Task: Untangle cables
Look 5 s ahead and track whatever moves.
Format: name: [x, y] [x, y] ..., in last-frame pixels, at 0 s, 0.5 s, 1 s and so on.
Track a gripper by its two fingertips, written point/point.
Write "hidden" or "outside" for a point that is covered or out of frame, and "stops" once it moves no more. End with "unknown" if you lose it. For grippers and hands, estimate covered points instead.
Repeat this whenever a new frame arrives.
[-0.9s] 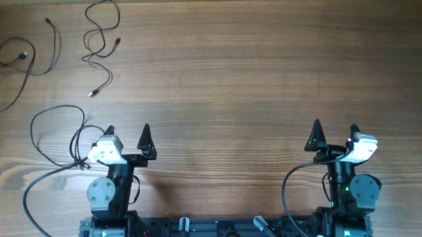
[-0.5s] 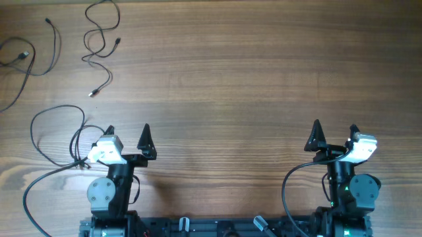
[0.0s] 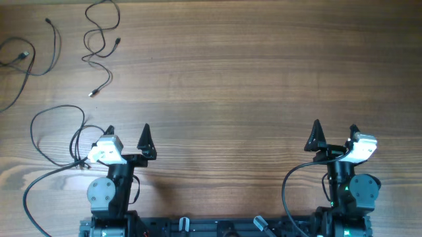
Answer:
robot's right gripper: [317, 121]/[351, 125] [317, 121]/[351, 125] [317, 121]/[351, 125] [317, 121]/[351, 125] [314, 121]/[348, 125] [310, 122]/[344, 124] [306, 122]/[342, 121] stops

